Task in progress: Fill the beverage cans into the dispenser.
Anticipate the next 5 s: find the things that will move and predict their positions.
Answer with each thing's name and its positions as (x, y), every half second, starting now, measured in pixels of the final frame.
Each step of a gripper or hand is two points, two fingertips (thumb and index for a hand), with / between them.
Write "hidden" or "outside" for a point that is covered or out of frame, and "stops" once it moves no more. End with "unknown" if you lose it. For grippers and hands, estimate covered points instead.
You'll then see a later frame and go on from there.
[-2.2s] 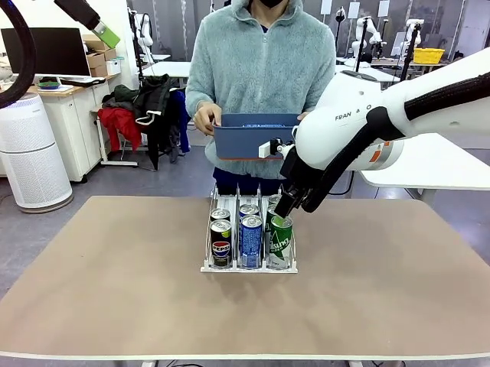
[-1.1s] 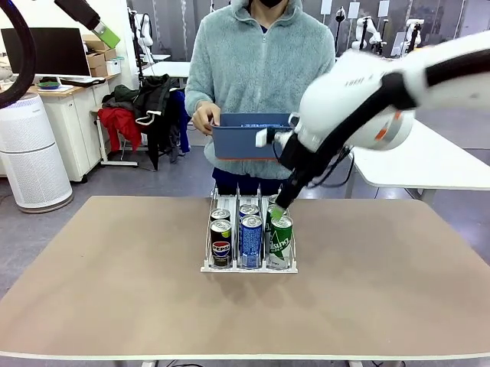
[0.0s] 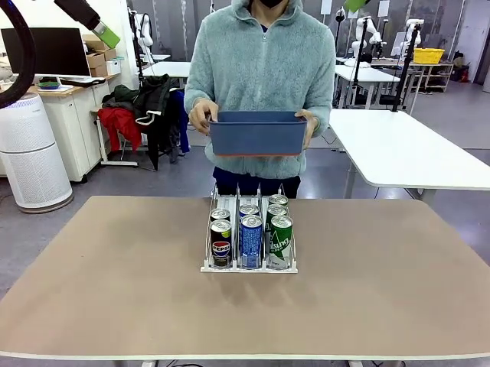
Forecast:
blue plastic bin: (258, 134) (256, 128) (258, 128) (260, 125) (265, 121) (265, 123) (262, 124) (264, 124) stops
blue Pocari Sweat can: hidden hidden (253, 86) (227, 66) (173, 74) (150, 92) (147, 95) (152, 100) (154, 102) (152, 101) (150, 101)
hand on the left: (215, 121)/(208, 126) (252, 107)/(248, 115) (246, 93)/(251, 102) (218, 74)/(229, 82) (183, 79)/(172, 91) (171, 91)/(144, 107) (169, 94)/(141, 110) (174, 98)/(146, 115) (176, 99)/(148, 115) (174, 99)/(146, 115) (171, 98)/(144, 114)
hand on the right: (296, 115)/(306, 130) (296, 108)/(305, 125) (298, 108)/(307, 126) (301, 106)/(310, 124) (306, 102)/(315, 120) (304, 102)/(314, 120) (300, 103)/(310, 120) (302, 104)/(313, 122) (302, 107)/(313, 125) stops
robot's left gripper: (117, 45)/(109, 37) (117, 45)/(109, 37) (117, 45)/(109, 37) (117, 45)/(109, 37) (117, 45)/(109, 37) (117, 45)/(109, 37) (117, 45)/(109, 37) (117, 45)/(109, 37) (119, 45)/(107, 35) (125, 61)/(111, 50) (137, 75)/(121, 66)
robot's right gripper: (364, 3)/(351, 9) outside stops

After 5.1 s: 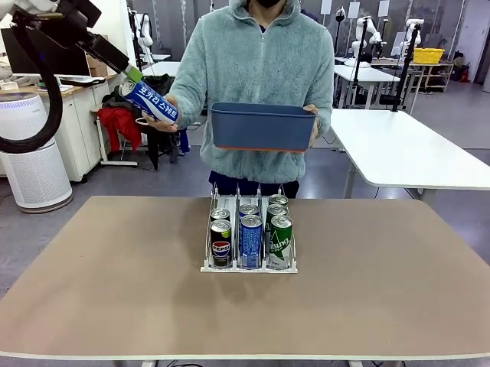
hand on the left: (170, 98)/(143, 114) (171, 96)/(144, 113) (171, 96)/(143, 113) (171, 97)/(144, 114) (172, 97)/(145, 115) (172, 98)/(146, 115) (173, 98)/(146, 115) (172, 97)/(145, 115) (176, 86)/(136, 117) (174, 82)/(128, 122) (175, 90)/(141, 128)
robot's left gripper: (139, 78)/(123, 69) (144, 91)/(127, 83) (150, 98)/(132, 90) (151, 102)/(134, 95) (152, 102)/(139, 97) stops

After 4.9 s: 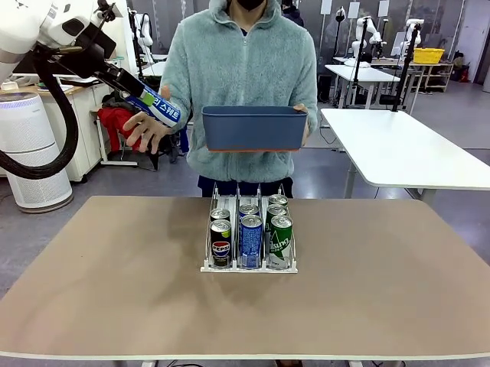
blue plastic bin: (254, 129) (258, 125) (266, 127) stops
blue Pocari Sweat can: (152, 102) (159, 109) (180, 143) (182, 146) (195, 156) (222, 181) (240, 206) (246, 217) (245, 223) (245, 233) (245, 242)
hand on the left: (165, 87)/(124, 128) (217, 103)/(208, 128) (227, 106)/(218, 130) (228, 105)/(219, 130) (227, 106)/(219, 130) (227, 106)/(218, 130) outside outside outside outside outside
hand on the right: (294, 108)/(306, 126) (299, 104)/(309, 122) (305, 107)/(316, 125) stops
robot's left gripper: (152, 102)/(141, 97) (159, 108)/(147, 103) (184, 141)/(169, 132) (185, 144)/(171, 136) (197, 157)/(182, 148) (234, 184)/(216, 172) (254, 215)/(236, 201) (253, 215)/(235, 202) (258, 220)/(240, 206) (259, 239)/(242, 224) (250, 242)/(234, 228)

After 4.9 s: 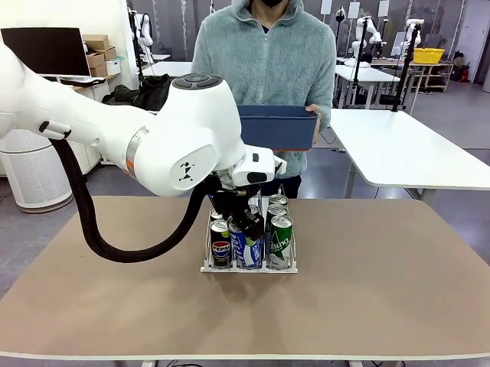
blue Pocari Sweat can: (244, 242) (246, 242) (248, 239) (247, 230) (247, 236) (250, 242) stops
blue Pocari Sweat can: (252, 239) (252, 239) (252, 232) stops
robot's left gripper: (252, 242)/(235, 228) (252, 244)/(235, 230) (254, 239)/(238, 226) (250, 227)/(234, 214) (253, 236)/(238, 224) (256, 241)/(242, 228) (263, 232)/(242, 215) (263, 220)/(240, 202) (264, 226)/(241, 207) (264, 212)/(240, 194) (213, 145)/(194, 128)

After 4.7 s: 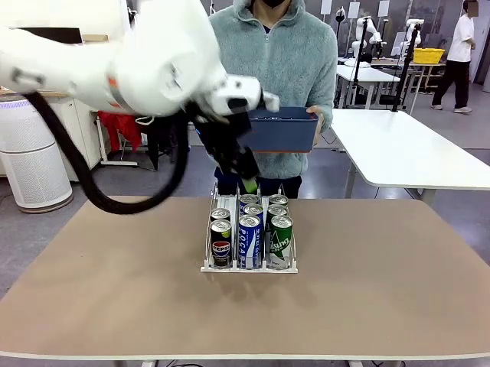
black Pepsi can: (270, 126) (269, 125) hidden hidden (253, 94) (177, 88) (162, 89) (163, 94) (166, 98) stops
hand on the left: outside (230, 106)/(220, 132) (256, 109)/(250, 115) (261, 114)/(256, 120) (247, 89)/(254, 103) (188, 80)/(169, 103) (176, 85)/(150, 106) (177, 90)/(150, 109) (181, 92)/(153, 113) (183, 94)/(155, 115) (184, 94)/(157, 115)
hand on the right: (307, 110)/(318, 128) (307, 109)/(318, 127) (303, 108)/(313, 126) (300, 107)/(309, 125) (308, 112)/(318, 128) (314, 103)/(324, 121) (310, 103)/(320, 120) (305, 106)/(316, 123) (303, 110)/(313, 127) stops
robot's left gripper: (250, 188)/(228, 170) (191, 110)/(175, 95) (173, 30)/(159, 17) (171, 27)/(154, 14) (171, 26)/(155, 12) (171, 26)/(155, 12) (171, 26)/(155, 12) (171, 26)/(155, 12) (171, 27)/(154, 13) (154, 46)/(137, 30) (148, 73)/(130, 54)

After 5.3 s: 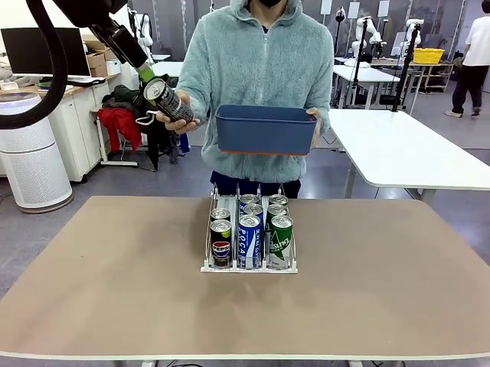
hand on the left: (184, 95)/(158, 116) (181, 93)/(155, 114) (181, 92)/(154, 113) (181, 92)/(154, 112) (180, 92)/(153, 112) (179, 92)/(153, 113) (179, 93)/(153, 113) (178, 93)/(152, 114) (178, 93)/(152, 114) (180, 93)/(150, 116) (187, 89)/(137, 124)
robot's left gripper: (149, 77)/(128, 60) (156, 75)/(131, 60) (164, 80)/(139, 67) (174, 95)/(149, 83) (175, 104)/(150, 91) (176, 105)/(153, 94) (172, 104)/(157, 97) stops

